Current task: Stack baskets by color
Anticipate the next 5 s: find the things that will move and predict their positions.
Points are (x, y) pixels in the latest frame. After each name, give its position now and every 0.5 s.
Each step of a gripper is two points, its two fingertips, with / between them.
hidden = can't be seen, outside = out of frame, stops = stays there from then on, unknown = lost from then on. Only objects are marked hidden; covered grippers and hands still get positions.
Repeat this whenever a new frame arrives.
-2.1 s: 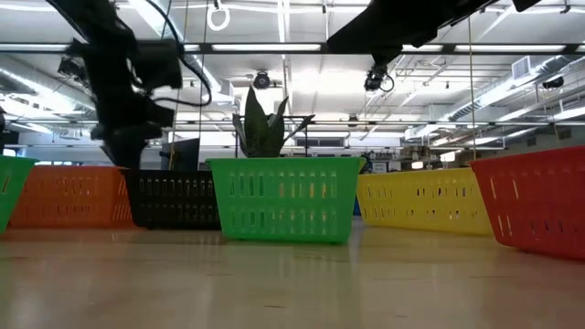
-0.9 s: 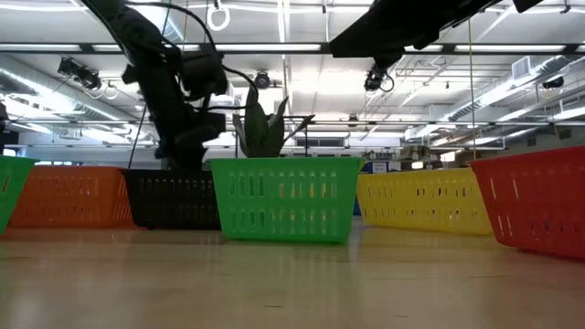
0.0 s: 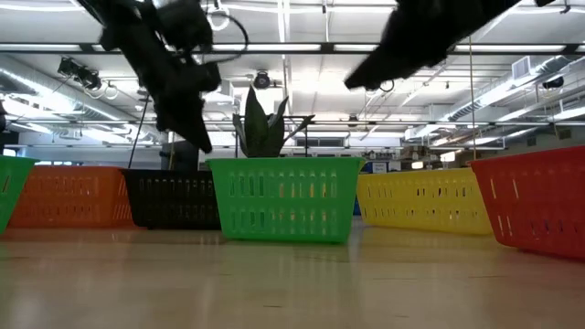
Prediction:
green plastic basket: (286, 199) (286, 199) (286, 199) (286, 199) (286, 199) (294, 199) (304, 198) stops
robot's left gripper: (208, 149)/(208, 149) (217, 110)/(218, 110) (215, 103)/(216, 102) (216, 102)/(216, 102) (228, 91)/(229, 90) (228, 91)/(229, 91) (227, 92)/(227, 92) (218, 86)/(218, 86) (203, 74)/(203, 73) stops
robot's right gripper: (349, 88)/(349, 88) (483, 104)/(479, 107) (559, 136)/(524, 139) (402, 41)/(384, 60) (296, 54)/(287, 81) (290, 181)/(287, 179) (298, 166)/(298, 166) (297, 177)/(294, 174) (283, 162)/(283, 157) (284, 181)/(287, 175) (294, 187)/(294, 187)

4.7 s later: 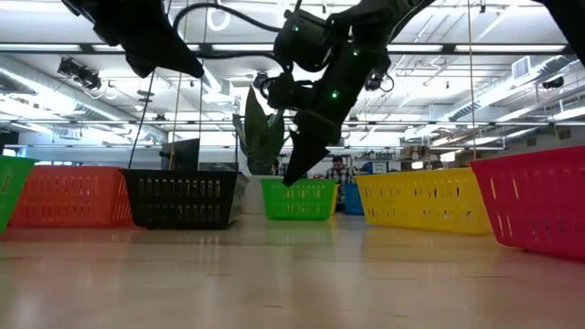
green plastic basket: (298, 198) (305, 196) (362, 187) (420, 177) hidden hidden hidden hidden hidden hidden hidden
robot's right gripper: (287, 184)/(288, 182) (298, 186)/(298, 185) (344, 101)/(344, 101) (413, 144)/(413, 143) (448, 184)/(448, 183) (432, 182)/(430, 181) (426, 188)/(421, 182) (395, 152)/(397, 150) (415, 188)/(415, 188) (394, 195)/(394, 195) (385, 163)/(385, 163)

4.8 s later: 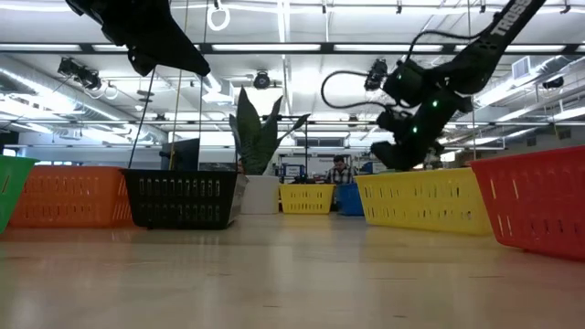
robot's right gripper: (388, 177)/(388, 177) (382, 162)/(382, 162) (396, 168)/(396, 168) (427, 184)/(427, 184) (411, 200)/(411, 200) (394, 172)/(394, 172) (367, 179)/(367, 179) (366, 185)/(366, 185) (369, 162)/(369, 162) (412, 191)/(412, 191) (397, 189)/(397, 189)

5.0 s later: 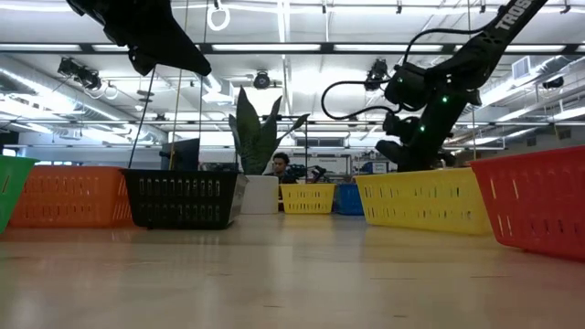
red plastic basket: (547, 201) (547, 201) (547, 201) (547, 201) (541, 196) (484, 144) (349, 28) (432, 83) (472, 127) (482, 164) hidden
robot's right gripper: (397, 189)/(397, 189) (370, 159)/(370, 159) (342, 45)/(341, 45) outside outside outside (368, 12)/(367, 12) (444, 80)/(444, 80) (485, 125)/(484, 125) (495, 165)/(495, 164) (503, 194)/(503, 193)

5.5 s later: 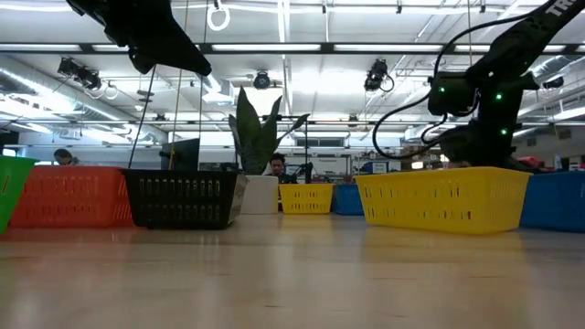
yellow plastic basket: (442, 200) (442, 200) (442, 200) (442, 200) (442, 200) (407, 182) (363, 159) (319, 136) (325, 149) (317, 149) (313, 159)
robot's left gripper: (208, 71)/(208, 70) (208, 71)/(208, 70) (208, 71)/(208, 70) (208, 71)/(208, 70) (208, 71)/(208, 70) (208, 71)/(208, 70) (203, 70)/(203, 69) (179, 71)/(179, 70) stops
robot's right gripper: (483, 194)/(479, 190) (479, 186)/(471, 175) (446, 136)/(445, 127) (400, 60)/(393, 61) (521, 125)/(483, 125) (518, 187)/(489, 180) (422, 150)/(421, 150) (337, 118)/(337, 118) (333, 138)/(333, 137) (318, 137)/(318, 137) (313, 149)/(313, 149)

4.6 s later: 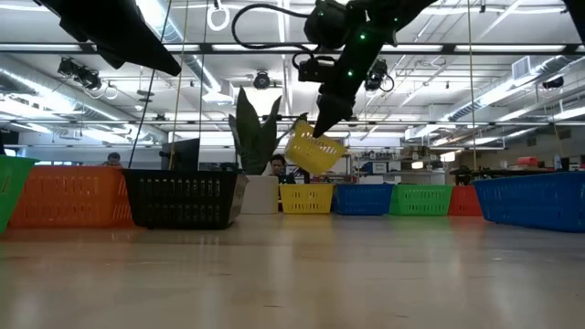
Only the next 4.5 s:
green plastic basket: (420, 200) (422, 200) (426, 200) (430, 200) stops
yellow plastic basket: (314, 149) (312, 162) (313, 174) (316, 179) (316, 180) (316, 180) (316, 180) (316, 180) (316, 189) (316, 195)
robot's right gripper: (315, 136)/(315, 135) (312, 152)/(312, 151) (313, 167)/(313, 166) (314, 170)/(315, 164) (300, 155)/(301, 153) (296, 154)/(296, 154) (295, 154)/(296, 154) (294, 153)/(294, 153) (286, 155)/(286, 155) (296, 155)/(296, 155)

